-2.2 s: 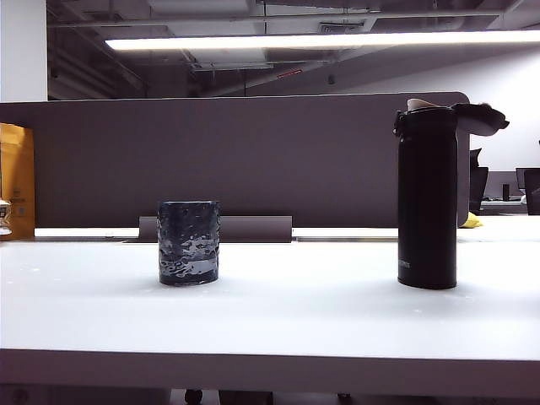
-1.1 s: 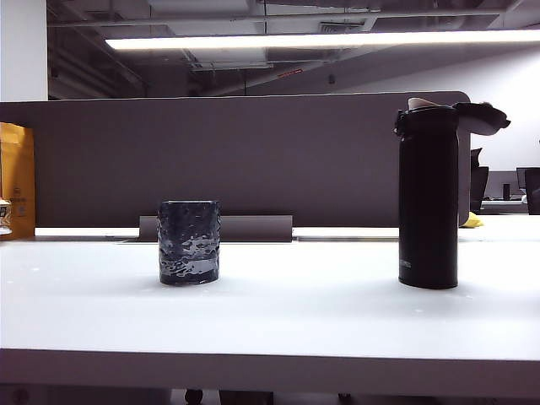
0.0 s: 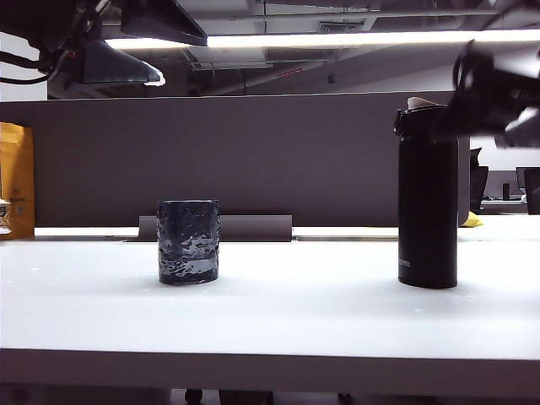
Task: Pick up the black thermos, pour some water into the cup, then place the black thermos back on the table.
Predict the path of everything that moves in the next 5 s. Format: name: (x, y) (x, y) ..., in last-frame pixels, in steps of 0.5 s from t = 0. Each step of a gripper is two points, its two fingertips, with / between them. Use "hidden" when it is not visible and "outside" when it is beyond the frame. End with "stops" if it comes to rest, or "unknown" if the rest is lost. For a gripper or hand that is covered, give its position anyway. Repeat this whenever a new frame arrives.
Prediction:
black thermos: (431, 192) (431, 192) (431, 192) (430, 192) (404, 173) (304, 121) (277, 152) (266, 140) (254, 134) (252, 140) (246, 136)
robot's left gripper: (160, 77)/(205, 42) (161, 85)/(207, 53) (159, 110)/(205, 80) (158, 112)/(205, 81) (146, 113)/(196, 90) (144, 141)/(195, 136) (139, 193)/(190, 196) (148, 196)/(200, 190) (144, 201)/(198, 194) stops
robot's right gripper: (424, 135)/(493, 143) (396, 172)/(462, 176) (387, 183)/(451, 185) (392, 193)/(456, 193) (378, 189)/(421, 188) (285, 148)/(307, 124) (264, 184)/(271, 150) (259, 169)/(260, 130) (252, 160)/(250, 121) (253, 168)/(245, 130) (250, 163)/(240, 124)

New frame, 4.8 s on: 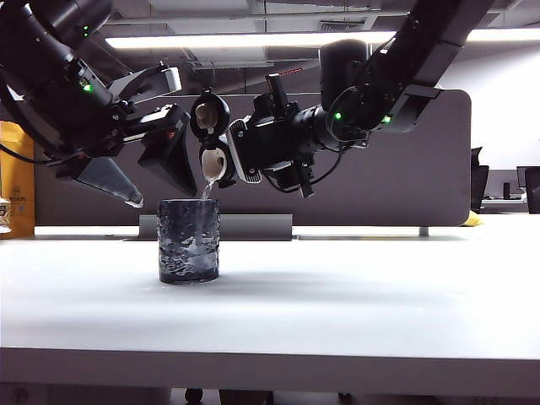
black thermos: (251, 142) (245, 135) (245, 136) (243, 138) (239, 141) (248, 137) (348, 110) (434, 136) (435, 166) (436, 191) (436, 191)
robot's left gripper: (144, 201)/(197, 195) (142, 204)/(195, 199) (139, 209)/(192, 204) (139, 209)/(192, 204) (139, 209)/(192, 204) (146, 192)/(198, 186) (181, 102)/(224, 77) (314, 83)/(363, 57) (320, 105)/(371, 84) (318, 99)/(369, 77) (253, 2)/outside
robot's right gripper: (254, 168)/(243, 130) (247, 162)/(236, 123) (248, 161)/(236, 124) (248, 161)/(235, 124) (242, 169)/(234, 129) (241, 165)/(251, 131) (291, 98)/(325, 88) (409, 143)/(453, 142) (406, 189)/(450, 189) (397, 188)/(458, 189) (435, 163)/(439, 164)

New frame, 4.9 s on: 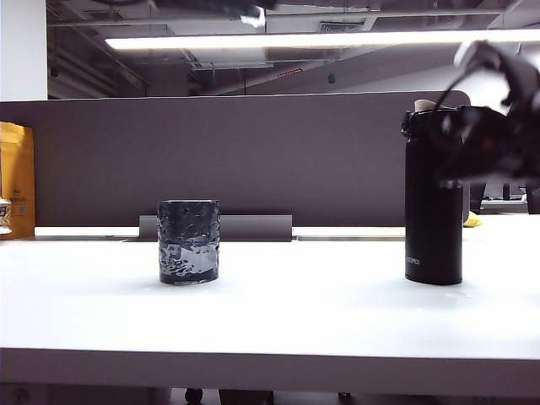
robot's left gripper: (258, 17)/(278, 4) outside (83, 23)/(86, 19) (81, 152)/(84, 150) (85, 177)/(88, 174) (85, 179)/(87, 176) (59, 138)/(62, 135) outside outside outside outside
robot's right gripper: (432, 182)/(438, 183) outside outside outside outside outside outside outside outside stops

